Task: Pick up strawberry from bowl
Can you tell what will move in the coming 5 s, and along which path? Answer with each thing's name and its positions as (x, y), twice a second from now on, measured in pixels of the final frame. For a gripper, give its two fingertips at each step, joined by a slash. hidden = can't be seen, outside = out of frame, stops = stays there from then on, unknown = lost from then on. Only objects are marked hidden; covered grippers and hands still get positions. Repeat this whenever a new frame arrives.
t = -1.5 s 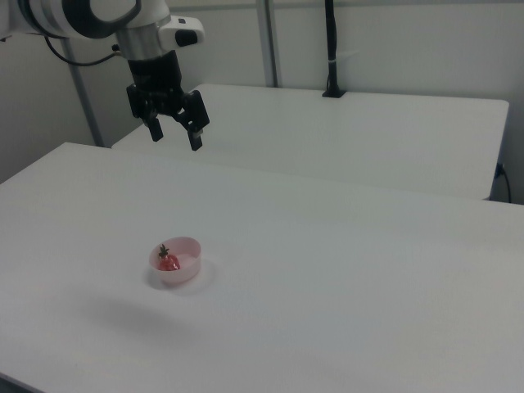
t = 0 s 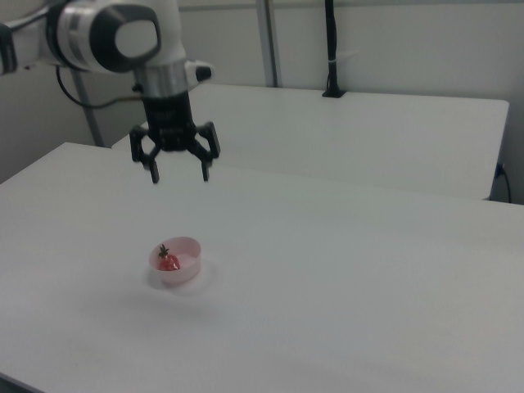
red strawberry: (169, 263) (169, 263) (169, 263) (169, 262) (171, 260) (172, 259) (186, 270) (202, 282) (222, 302) (233, 314) (232, 314)
gripper: (206, 179)/(160, 181) (195, 213)/(152, 219) (180, 239)/(151, 242) (185, 253)/(157, 256) (186, 265)/(162, 267) (183, 258)/(167, 259) (188, 245)/(170, 246) (219, 289)/(202, 288) (236, 308)/(218, 306) (251, 297)/(210, 293) (230, 216)/(192, 213)

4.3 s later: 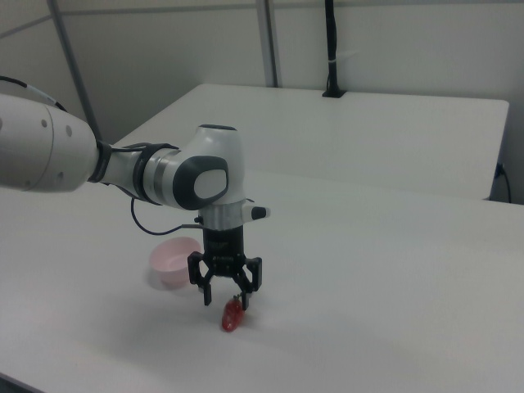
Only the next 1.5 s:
gripper: (244, 309)/(213, 306) (246, 252)/(205, 249) (198, 178)/(164, 174) (184, 149)/(152, 140)

